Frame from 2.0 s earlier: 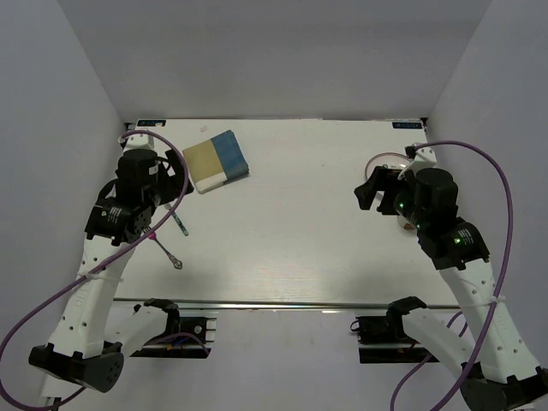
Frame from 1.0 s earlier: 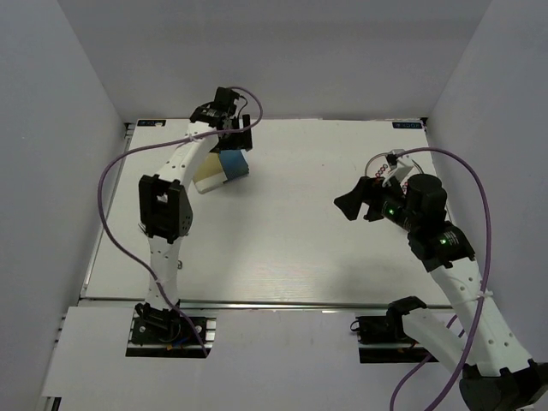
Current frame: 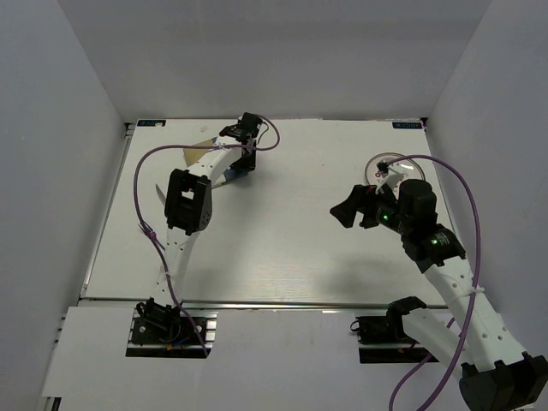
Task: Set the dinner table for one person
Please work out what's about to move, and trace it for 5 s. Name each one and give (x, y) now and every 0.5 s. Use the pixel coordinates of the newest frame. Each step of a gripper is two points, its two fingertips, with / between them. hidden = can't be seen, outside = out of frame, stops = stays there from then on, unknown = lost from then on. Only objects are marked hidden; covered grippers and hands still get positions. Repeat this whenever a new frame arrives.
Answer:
blue, tan and white placemat: (216, 160) (246, 162) (283, 182) (276, 197) (274, 199) (273, 199) (271, 204) (269, 220) (269, 224) (271, 220) (275, 207)
robot's left gripper: (237, 169)/(247, 170) (263, 156)/(263, 156) (246, 165)/(246, 165) (202, 205)/(226, 191) (185, 207)/(211, 194) (192, 209)/(219, 199) (199, 207)/(225, 198) (226, 178)/(249, 168) (249, 194)/(270, 184) (254, 202)/(267, 196) (274, 160)/(274, 160)
robot's right gripper: (331, 209)/(353, 205) (329, 207)/(350, 204) (322, 204)/(343, 204) (309, 191)/(329, 191) (319, 185)/(336, 186) (322, 185)/(323, 185) (317, 183)/(317, 183) (309, 231)/(309, 231) (305, 231)/(305, 231) (309, 232)/(309, 232) (315, 209)/(315, 209)

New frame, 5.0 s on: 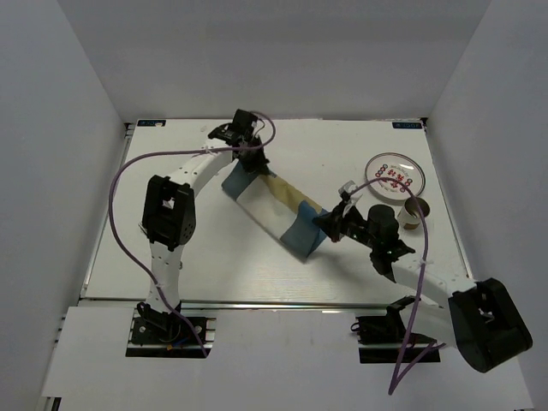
blue, tan and white placemat: (274, 207) (283, 206) (289, 206) (289, 206) (287, 207) (284, 206) (278, 213) (267, 224) (265, 224) (283, 202) (285, 198)
robot's left gripper: (270, 173)/(270, 173) (262, 167)/(262, 167) (219, 225)/(239, 216) (208, 228)/(234, 219) (210, 231)/(236, 223) (204, 227)/(231, 216) (191, 218)/(215, 201) (196, 222)/(220, 206) (218, 244)/(242, 232) (244, 203)/(267, 194) (218, 164)/(243, 155)
robot's right gripper: (313, 218)/(313, 218) (306, 183)/(317, 176) (303, 237)/(316, 221) (310, 226)/(327, 223) (311, 233)/(311, 233) (296, 221)/(296, 221) (261, 255)/(261, 255) (253, 262)/(265, 250) (285, 205)/(307, 206) (309, 197)/(329, 205) (308, 197)/(329, 204)

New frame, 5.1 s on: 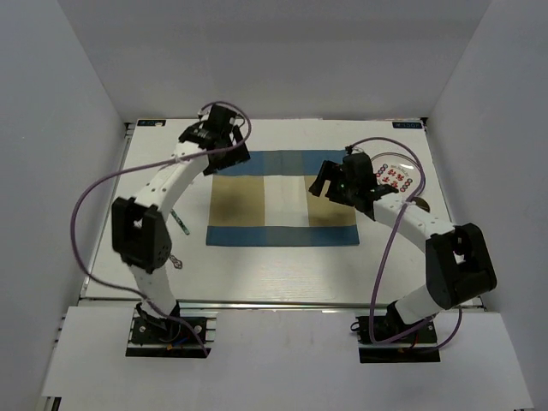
blue, tan and white placemat: (284, 198) (284, 192) (287, 173) (285, 169) stops
robot's left gripper: (217, 171)/(243, 162) (222, 223)/(246, 217) (228, 193)/(251, 186) (224, 193)/(247, 186) (221, 193)/(244, 186) (220, 182)/(244, 174) (289, 165)/(309, 157) (328, 184)/(347, 175) (249, 186)/(276, 179) (219, 221)/(248, 220) (218, 230)/(246, 231)
robot's right gripper: (311, 190)/(333, 196) (321, 211)/(345, 216) (321, 189)/(344, 195) (320, 183)/(343, 188) (320, 183)/(343, 188) (325, 169)/(348, 176) (355, 151)/(382, 162) (363, 178)/(388, 191) (398, 147)/(419, 163) (412, 176)/(431, 192) (406, 181)/(423, 197)

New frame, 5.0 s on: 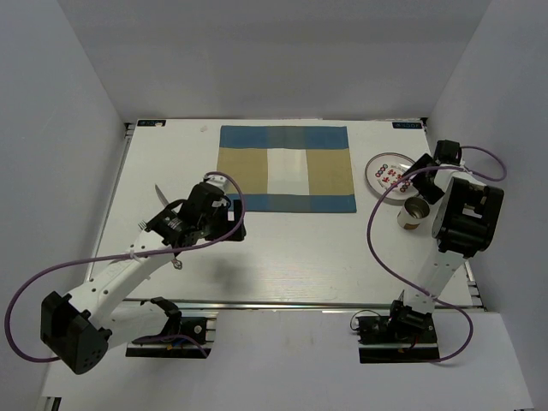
white plate with red pattern: (395, 176) (383, 166) (382, 158) (327, 131) (300, 139) (288, 153) (283, 161) stops
robot's left gripper: (217, 230)/(245, 232) (228, 229)/(254, 231) (212, 228)/(240, 227) (190, 224)/(220, 218) (188, 220)/(218, 215) (191, 219)/(221, 215) (193, 219)/(223, 216) (194, 219)/(224, 216) (190, 221)/(220, 217) stops
robot's right gripper: (406, 182)/(423, 198) (408, 182)/(409, 183) (406, 169)/(406, 169) (366, 124)/(366, 124) (309, 157)/(309, 157) (307, 157)/(307, 157) (308, 159)/(308, 159) (305, 152)/(317, 163) (356, 130)/(378, 142) (386, 182)/(409, 196) (392, 197)/(406, 205)

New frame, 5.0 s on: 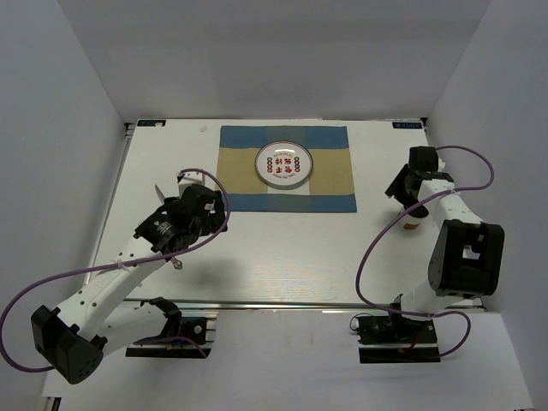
metal cup: (414, 213) (399, 200) (344, 148) (338, 137) (336, 133) stops
knife with green handle: (171, 210) (171, 210) (171, 210) (171, 210) (171, 210) (171, 210) (171, 210) (171, 210) (171, 210) (173, 210) (208, 168)
robot's left gripper: (190, 223)/(220, 219) (190, 223)/(220, 219) (193, 223)/(223, 220) (198, 220)/(228, 218) (200, 221)/(229, 219) (190, 227)/(220, 223) (168, 213)/(193, 198) (159, 215)/(179, 197) (171, 224)/(189, 207) (180, 218)/(181, 217) (209, 178)/(209, 178)
robot's right gripper: (392, 197)/(406, 206) (397, 193)/(397, 193) (342, 136)/(342, 136) (335, 128)/(335, 128) (329, 127)/(336, 127) (319, 111)/(342, 113) (318, 159)/(340, 159) (326, 184)/(349, 182) (321, 202)/(341, 199) (319, 201)/(339, 198) (328, 193)/(351, 193)

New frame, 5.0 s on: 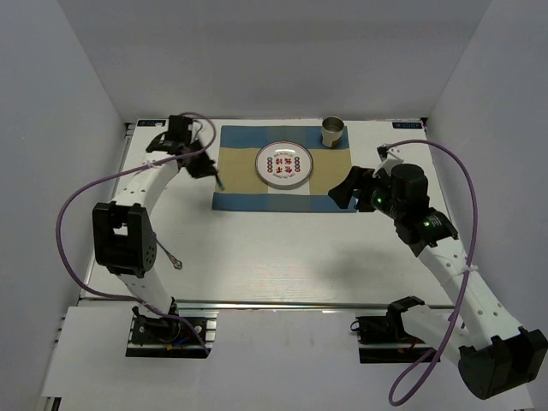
knife with green handle: (210, 166) (281, 165) (325, 175) (330, 181) stops
robot's left gripper: (216, 172)/(216, 172) (323, 181)/(323, 181) (329, 185)/(329, 185) (333, 191)/(333, 191) (335, 191)/(335, 191) (335, 192)/(335, 192) (333, 195)/(337, 193) (324, 196)/(339, 190) (178, 189)/(198, 171) (149, 246)/(163, 224) (159, 245)/(160, 242)
robot's right gripper: (330, 191)/(353, 192) (351, 173)/(377, 179) (353, 179)/(380, 186) (353, 183)/(380, 190) (353, 187)/(379, 193) (351, 187)/(377, 194) (351, 188)/(377, 194) (350, 189)/(376, 195) (345, 194)/(370, 198) (335, 198)/(359, 200) (332, 199)/(355, 200)

